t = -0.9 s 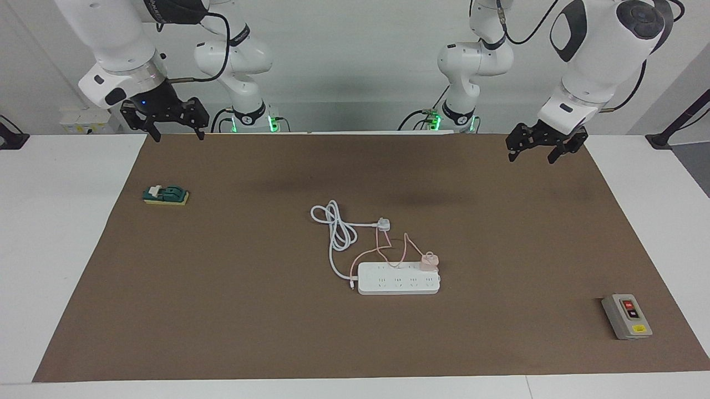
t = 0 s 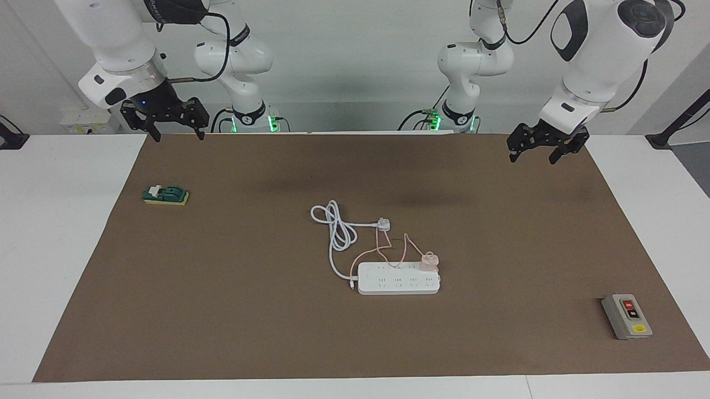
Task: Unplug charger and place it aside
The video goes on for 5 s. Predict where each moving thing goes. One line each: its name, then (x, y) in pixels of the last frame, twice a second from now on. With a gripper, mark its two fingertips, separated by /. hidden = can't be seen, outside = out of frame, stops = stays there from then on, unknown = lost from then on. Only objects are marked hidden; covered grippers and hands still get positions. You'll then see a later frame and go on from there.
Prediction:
robot's left gripper: (515, 159)/(551, 161) (514, 160)/(549, 159) (500, 182)/(528, 168) (485, 225)/(498, 198) (464, 263)/(461, 232) (446, 273)/(441, 243) (432, 271)/(429, 242) (431, 273)/(427, 244) (430, 270)/(427, 253) (430, 269)/(428, 259) (430, 269)/(428, 259)
robot's right gripper: (160, 138)/(201, 137) (161, 139)/(201, 138) (214, 159)/(246, 166) (295, 194)/(317, 211) (356, 227)/(370, 252) (375, 249)/(385, 276) (379, 261)/(387, 289) stops

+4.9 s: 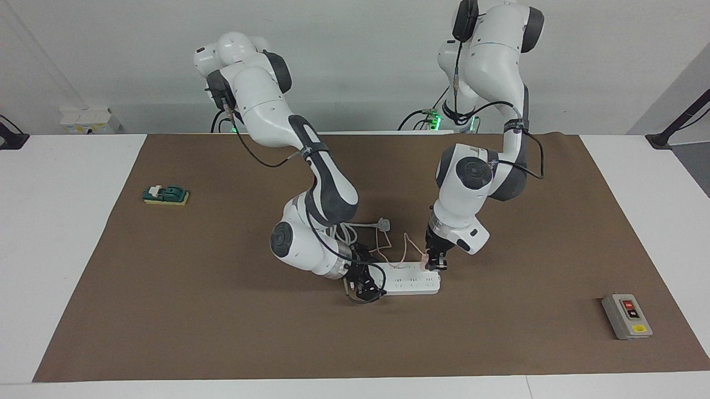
pink charger with cable: (429, 262) (434, 257) (503, 233) (558, 215) (567, 214) (551, 222) (554, 239) (560, 257) stops
robot's left gripper: (430, 269)/(428, 259) (435, 266)/(434, 255) (493, 246)/(492, 235) (578, 214)/(579, 204) (558, 222)/(562, 214) (555, 223)/(558, 216) (556, 226)/(563, 209) (558, 215)/(575, 195) (553, 182)/(579, 170) (533, 152)/(567, 145) (527, 154)/(563, 152)
robot's right gripper: (377, 264)/(384, 292) (378, 265)/(384, 292) (377, 264)/(384, 292) (358, 258)/(361, 291) (291, 217)/(298, 249) (226, 187)/(251, 205) (169, 182)/(210, 185) (145, 153)/(186, 152) (152, 145)/(192, 145) stops

